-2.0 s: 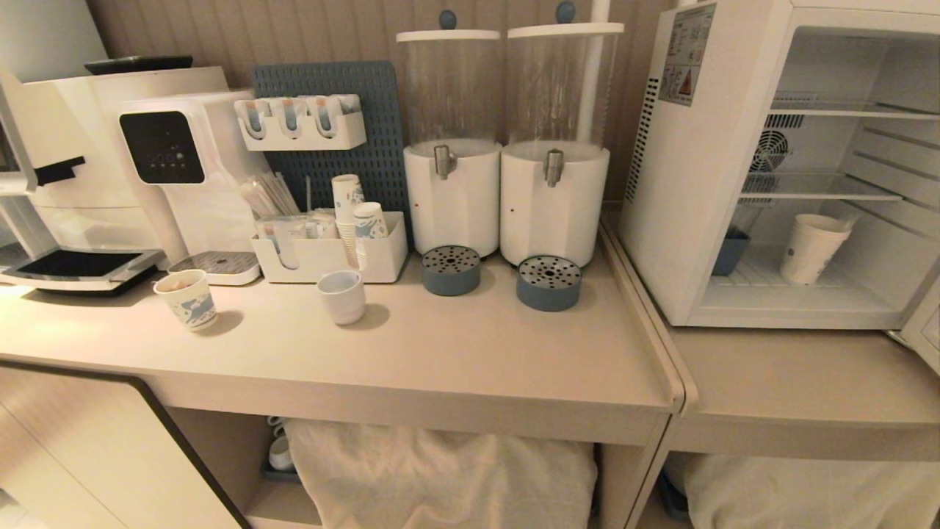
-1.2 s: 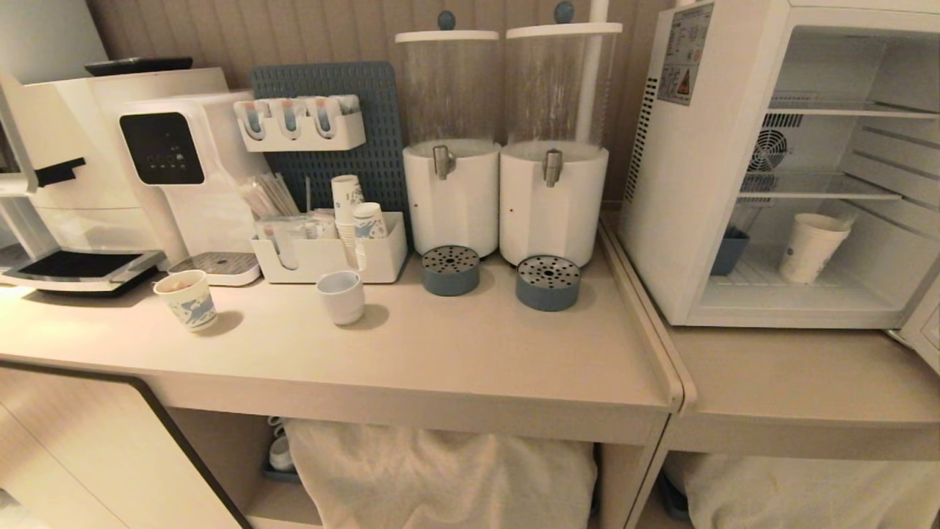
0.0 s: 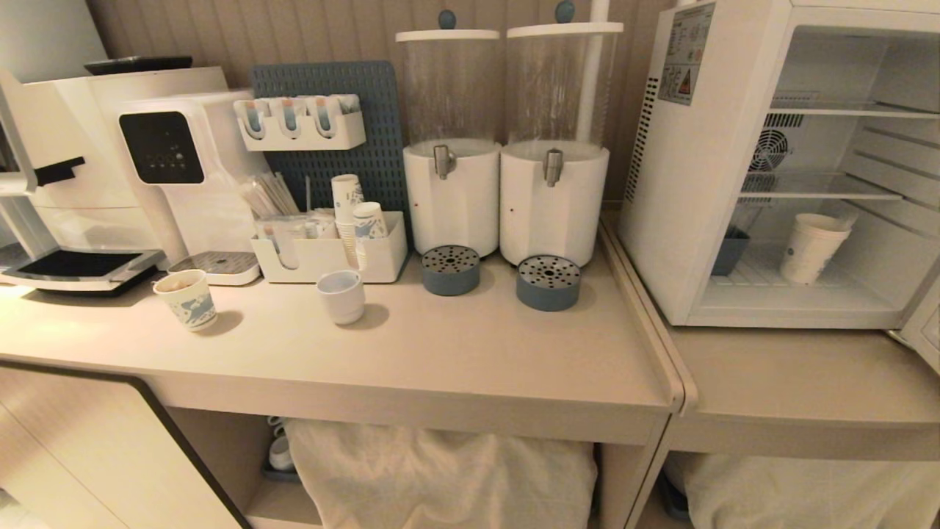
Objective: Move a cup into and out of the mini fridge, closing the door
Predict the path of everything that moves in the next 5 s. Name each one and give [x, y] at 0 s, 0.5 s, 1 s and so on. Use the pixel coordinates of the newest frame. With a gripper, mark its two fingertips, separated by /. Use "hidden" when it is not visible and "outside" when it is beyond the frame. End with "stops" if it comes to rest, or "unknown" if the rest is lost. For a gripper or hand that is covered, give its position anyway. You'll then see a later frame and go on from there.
white mini fridge glass door: [925, 323] [925, 323] [925, 323] [925, 323] [925, 323] [925, 323] [925, 323] [922, 317] [911, 289] [902, 262] [902, 262]

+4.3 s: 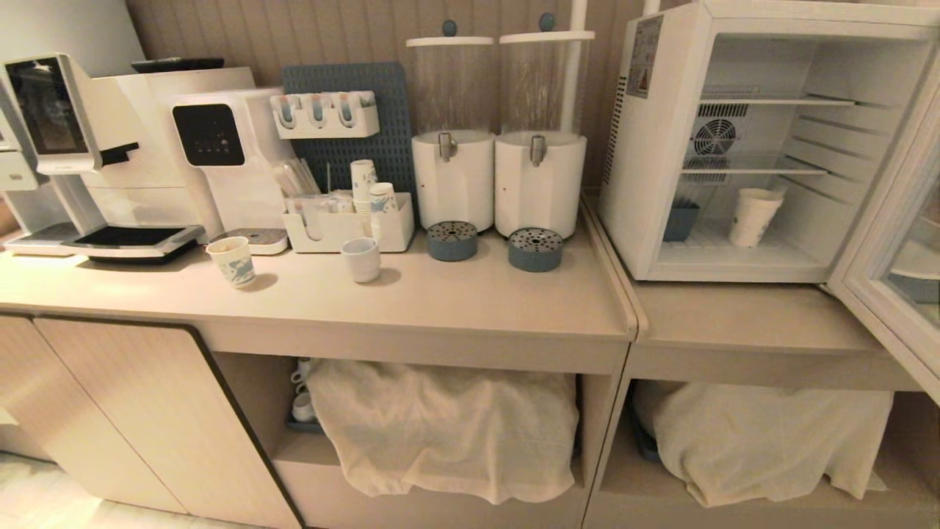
white mini fridge glass door: [902, 262] [902, 262] [902, 262] [896, 255] [881, 241] [858, 233] [827, 232] [806, 232] stops

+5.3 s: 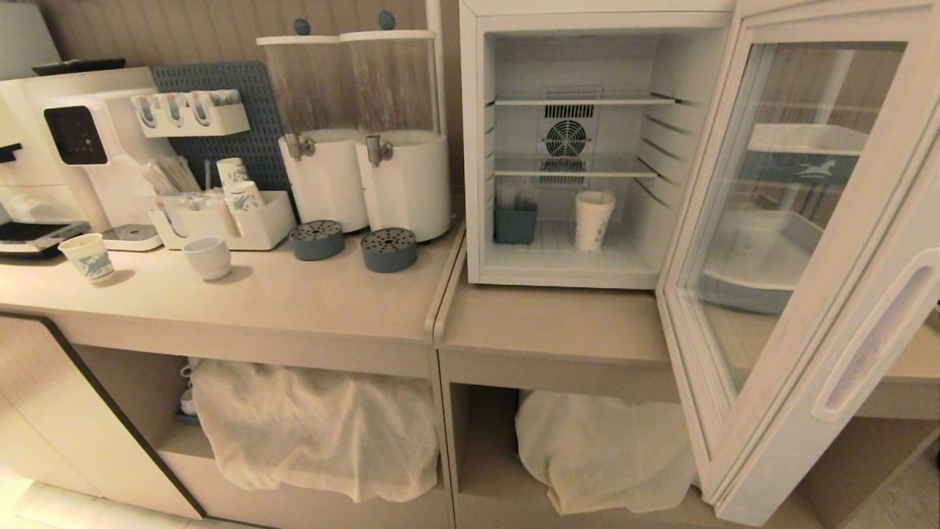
white mini fridge glass door: [806, 232] [806, 232] [738, 217] [730, 213] stops

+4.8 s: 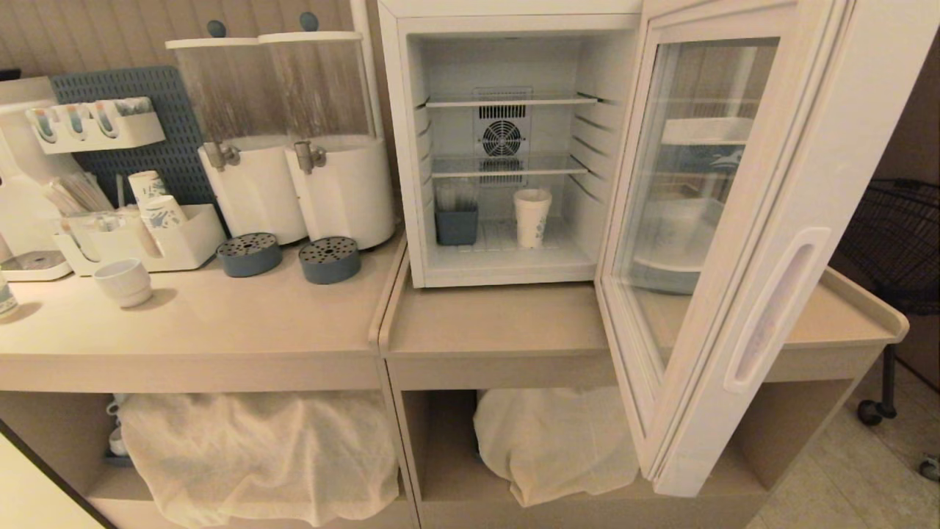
white mini fridge glass door: [730, 213] [730, 213] [730, 213] [730, 213] [730, 213] [730, 213] [730, 213] [703, 209] [649, 206] [607, 189] [566, 170]
robot's right gripper: outside outside outside [937, 236]/[939, 236] [925, 280]/[925, 279] [834, 297]/[834, 297] [761, 282]/[761, 281] [701, 267]/[702, 267] [661, 234]/[662, 234] [613, 223]/[614, 223] [579, 211]/[580, 211]

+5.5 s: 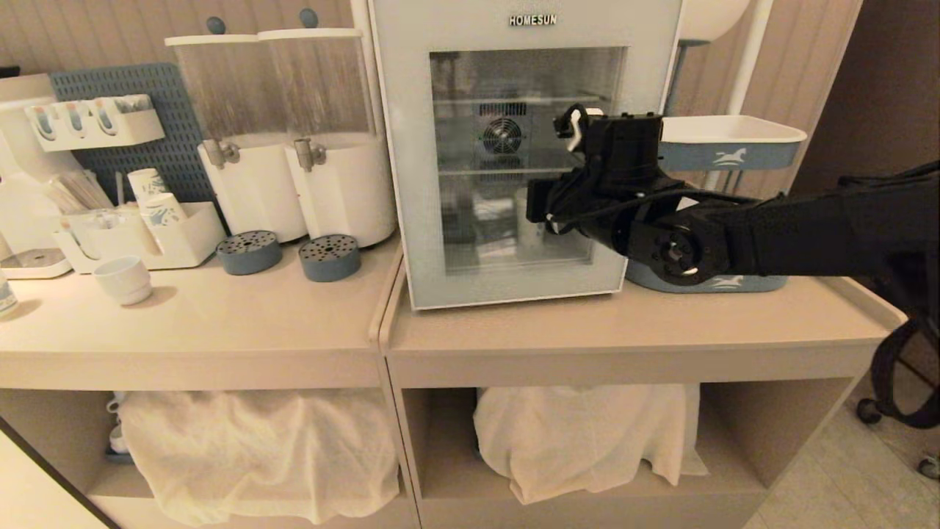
robot's right gripper: [544, 198]/[545, 198] [530, 215]/[531, 215] [602, 206]/[603, 205] [820, 146]/[822, 147] outside outside outside outside outside stops

